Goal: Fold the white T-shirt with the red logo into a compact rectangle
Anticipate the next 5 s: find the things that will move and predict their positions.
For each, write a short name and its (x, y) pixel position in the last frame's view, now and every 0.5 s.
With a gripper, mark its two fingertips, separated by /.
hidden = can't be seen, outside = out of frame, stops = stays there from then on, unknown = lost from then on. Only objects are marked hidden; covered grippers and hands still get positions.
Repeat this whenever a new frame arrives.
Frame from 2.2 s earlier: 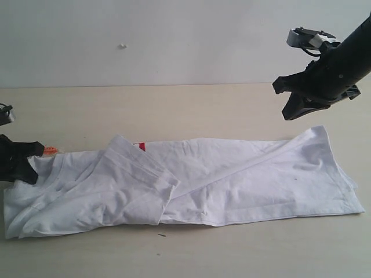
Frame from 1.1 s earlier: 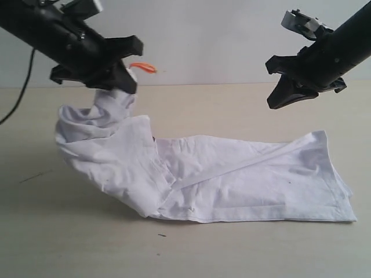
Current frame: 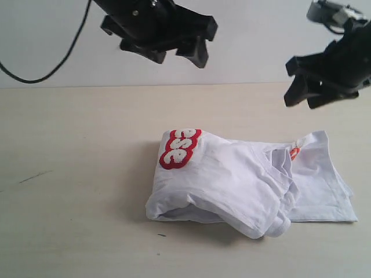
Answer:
white T-shirt with red logo: (246, 182) (246, 182) (245, 183) (243, 181) (269, 172) (290, 166) (293, 166) (297, 165) stops
robot's left gripper: (168, 60)/(208, 64) (72, 48)/(72, 48) (32, 30)/(33, 30) (32, 30)/(33, 30) (32, 30)/(33, 30) (49, 51)/(49, 51) (144, 130)/(144, 130) (228, 200)/(228, 201) (260, 215)/(260, 215) (214, 197)/(214, 197) (236, 183)/(236, 184)
robot's right gripper: (281, 100)/(306, 103) (274, 142)/(299, 145) (257, 170)/(278, 175) (263, 156)/(265, 156) (314, 108)/(316, 108) (321, 111)/(323, 111) (357, 114)/(360, 113) (344, 111)/(347, 110) (339, 109)/(341, 109) (333, 109)/(335, 109) (333, 105)/(335, 105)

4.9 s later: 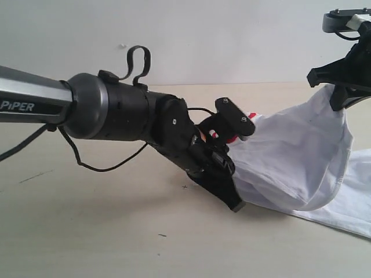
white T-shirt with red logo: (297, 163) (298, 162) (299, 161) (304, 158) (315, 153) (312, 164) (310, 172) (309, 173) (261, 168) (241, 173) (241, 173)
robot's left gripper: (229, 183)/(230, 183) (245, 193)/(246, 193) (233, 195)/(233, 195) (200, 176)/(200, 176) (194, 152)/(194, 152) (196, 131)/(196, 131) (196, 131)/(196, 131) (163, 76)/(164, 77) (127, 23)/(128, 23) (115, 42)/(115, 42) (113, 44)/(113, 44)
robot's right gripper: (332, 107)/(335, 107) (329, 97)/(332, 97) (330, 98)/(332, 98) (346, 93)/(349, 93) outside outside outside (300, 159)/(300, 159) (217, 153)/(218, 153) (233, 102)/(246, 100) (268, 140)/(295, 141)

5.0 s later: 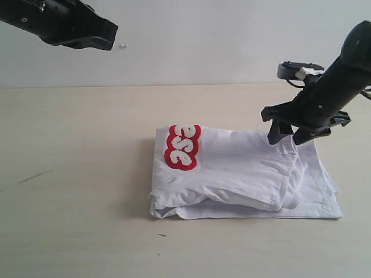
white T-shirt with red logo: (241, 173) (238, 173) (245, 164) (250, 161) (246, 168) (246, 168) (246, 167) (260, 156) (279, 142) (282, 144) (280, 146)
robot's left gripper: (113, 44)/(113, 44) (113, 44)/(113, 44) (113, 43)/(113, 43) (113, 43)/(113, 44) (113, 43)/(113, 44) (113, 44)/(113, 44) (112, 43)/(113, 43) (111, 43)/(111, 43) (114, 47)/(115, 47) (226, 163)/(226, 164) (219, 175)/(219, 175)
robot's right gripper: (268, 140)/(295, 141) (259, 149)/(278, 150) (274, 109)/(277, 109) (272, 106)/(287, 105) (262, 118)/(284, 118) (273, 137)/(300, 135) (271, 143)/(274, 143) (284, 89)/(288, 88) (316, 75)/(320, 75) (325, 81)/(329, 80) (308, 87)/(312, 86)

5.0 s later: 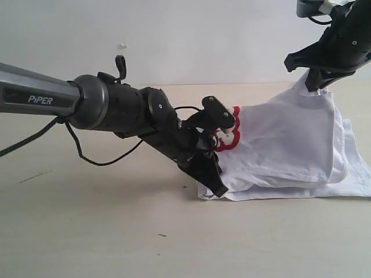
white T-shirt with red logo: (280, 146) (278, 148) (279, 156) (247, 160) (223, 164) (216, 168) (216, 168) (214, 169) (229, 162) (253, 152) (262, 158)
robot's left gripper: (221, 175)/(221, 176) (166, 166)/(166, 166) (150, 74)/(151, 74) (101, 32)/(101, 32) (81, 22)/(82, 22) stops
robot's right gripper: (308, 87)/(312, 86) (306, 83)/(337, 77) (263, 124)/(264, 124) (214, 160)/(215, 159) (167, 160)/(169, 159) (259, 109)/(278, 107) (246, 145)/(270, 150) (245, 155)/(263, 158) (247, 114)/(249, 114) (320, 107)/(324, 106) (324, 132)/(351, 125)

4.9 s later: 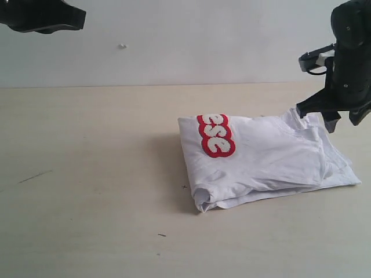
white T-shirt with red logo: (262, 158) (262, 158) (248, 157) (196, 160) (204, 158) (230, 152) (232, 156) (232, 161) (216, 161) (206, 163) (203, 163)
robot's left gripper: (81, 23)/(82, 23) (82, 24)/(82, 24) (82, 24)/(82, 24) (82, 24)/(82, 25) (82, 24)/(82, 24) (82, 24)/(82, 24) (82, 24)/(82, 24) (82, 24)/(82, 24) (82, 23)/(82, 23) (74, 10)/(75, 10) outside
robot's right gripper: (327, 127)/(354, 120) (309, 154)/(331, 160) (287, 171)/(289, 172) (234, 179)/(236, 180) (237, 132)/(239, 132) (282, 95)/(285, 94) (281, 121)/(307, 116) (258, 138)/(259, 138) (213, 167)/(213, 167) (202, 88)/(202, 88) outside

